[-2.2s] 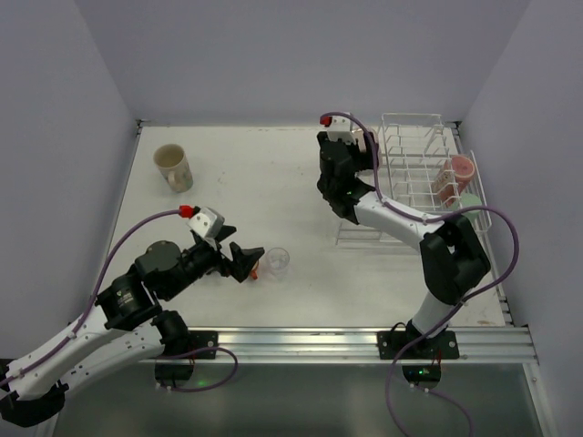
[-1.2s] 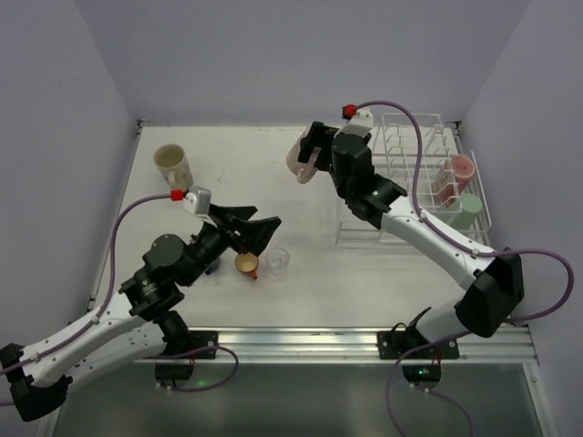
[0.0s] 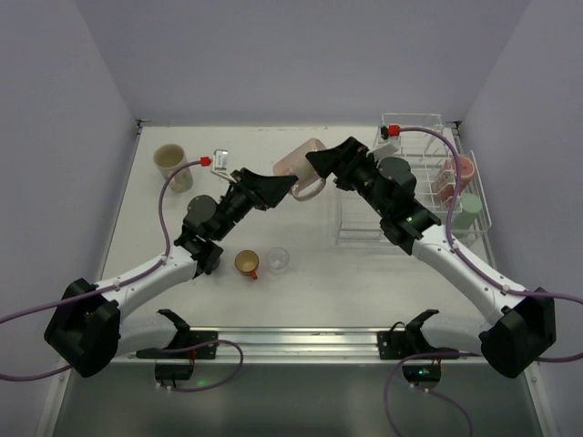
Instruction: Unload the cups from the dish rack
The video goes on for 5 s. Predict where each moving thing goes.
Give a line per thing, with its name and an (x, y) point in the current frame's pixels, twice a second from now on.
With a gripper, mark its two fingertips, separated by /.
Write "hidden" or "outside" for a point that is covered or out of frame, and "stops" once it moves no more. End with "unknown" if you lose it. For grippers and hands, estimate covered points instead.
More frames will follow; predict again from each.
pale pink mug with dark interior: (302, 168) (285, 155) (265, 140) (237, 157) (220, 168) (214, 166) (211, 163) (211, 163) hidden (211, 163) (211, 163)
robot's left gripper: (286, 178)/(296, 177) (281, 173)/(281, 173) (265, 146)/(265, 146) (239, 158)/(240, 158) (231, 164)/(231, 164) (223, 165)/(225, 165) (212, 159)/(227, 159) (233, 129)/(266, 131) (241, 199)/(265, 216) (256, 223)/(277, 249) (258, 227)/(279, 255)
robot's right gripper: (309, 154)/(327, 163) (298, 152)/(310, 162) (303, 165)/(322, 172) (308, 200)/(332, 198) (309, 210)/(334, 207) (304, 211)/(330, 207) (308, 202)/(336, 196) (385, 177)/(401, 177) (480, 144)/(498, 158) (468, 151)/(491, 176) (460, 148)/(480, 172)

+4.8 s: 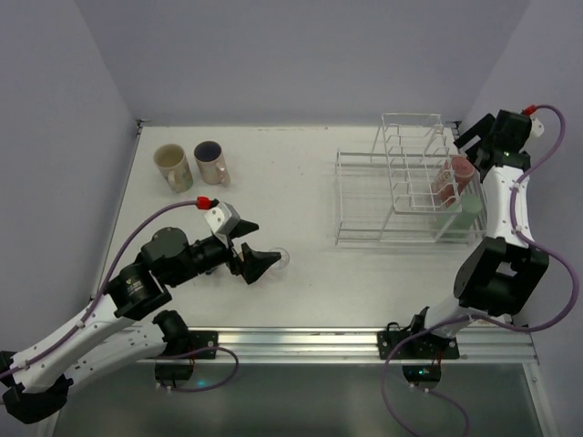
red-pink patterned mug: (454, 178) (454, 178) (454, 178) (454, 178) (454, 178) (454, 178) (461, 170) (469, 159) (473, 141) (430, 131) (343, 161)
robot's left gripper: (259, 227)/(280, 254) (257, 227)/(279, 254) (257, 227)/(279, 254) (257, 227)/(279, 254) (256, 227)/(279, 253) (256, 226)/(279, 253) (256, 226)/(279, 253) (257, 226)/(280, 252) (260, 227)/(283, 252) (263, 219)/(285, 239) (295, 192)/(314, 206)
robot's right gripper: (464, 144)/(486, 169) (457, 148)/(477, 172) (449, 157)/(470, 179) (448, 155)/(469, 177) (447, 154)/(471, 173) (448, 157)/(470, 173) (453, 152)/(476, 170) (473, 134)/(495, 156) (493, 117)/(513, 145) (434, 108)/(451, 128) (359, 149)/(362, 161)

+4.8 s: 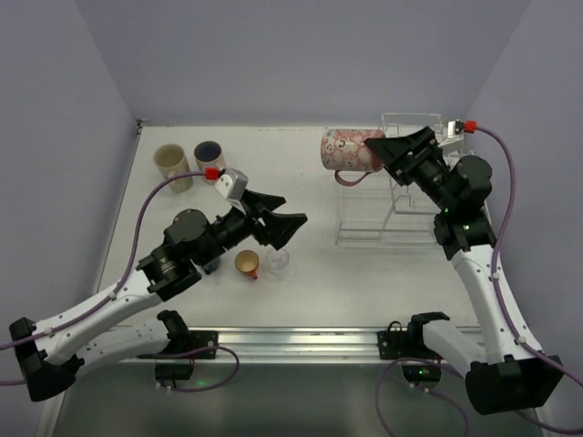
red-pink patterned mug: (352, 153) (325, 179) (292, 164) (263, 154) (253, 165) (249, 162) stops
robot's left gripper: (284, 200)/(304, 216) (296, 179)/(312, 191) (305, 183)/(306, 184) (275, 149)/(277, 149) (263, 166)/(265, 167) (261, 165)/(263, 165) (253, 149)/(279, 154) (267, 151)/(293, 173) (243, 226)/(266, 246) (244, 231)/(267, 254) (244, 232)/(266, 257)
robot's right gripper: (369, 140)/(377, 153) (347, 166)/(346, 174) (329, 169)/(327, 178) (332, 186)/(341, 189) (338, 203)/(353, 202) (334, 205)/(350, 204) (348, 196)/(368, 194) (435, 170)/(455, 180) (478, 175)/(500, 196) (468, 186)/(487, 211) (456, 196)/(472, 219)

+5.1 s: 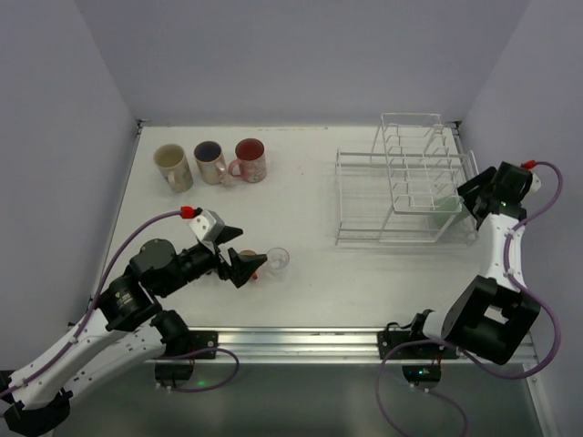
light green tumbler: (454, 209) (463, 199) (476, 177) (442, 159) (385, 178) (345, 185) hidden (291, 165) stops
robot's left gripper: (244, 232)/(266, 257) (245, 232)/(268, 255) (254, 235)/(278, 257) (284, 217)/(303, 238) (328, 195)/(343, 212) (338, 192)/(338, 192) (310, 145)/(311, 145) (296, 174)/(297, 174) (293, 171)/(299, 174) (285, 156)/(309, 166) (281, 144)/(306, 153)
robot's right gripper: (461, 192)/(474, 211) (474, 185)/(488, 204) (486, 172)/(500, 192) (464, 157)/(478, 168) (393, 184)/(397, 185) (367, 193)/(370, 196) (357, 204)/(369, 203) (355, 214)/(371, 210) (355, 214)/(371, 210) (357, 211)/(374, 206) (360, 210)/(378, 205)

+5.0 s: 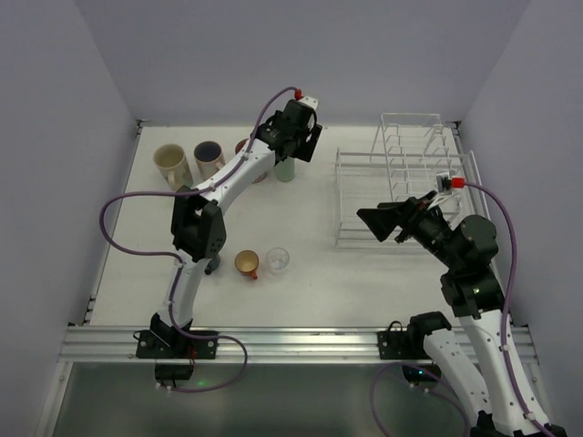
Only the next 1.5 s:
robot's left gripper: (281, 143)/(305, 152) (283, 144)/(308, 153) (258, 120)/(293, 134) (137, 174)/(174, 189)
robot's right gripper: (360, 209)/(377, 204) (359, 208)/(377, 204) (388, 204)/(410, 197) (426, 225)/(453, 218)

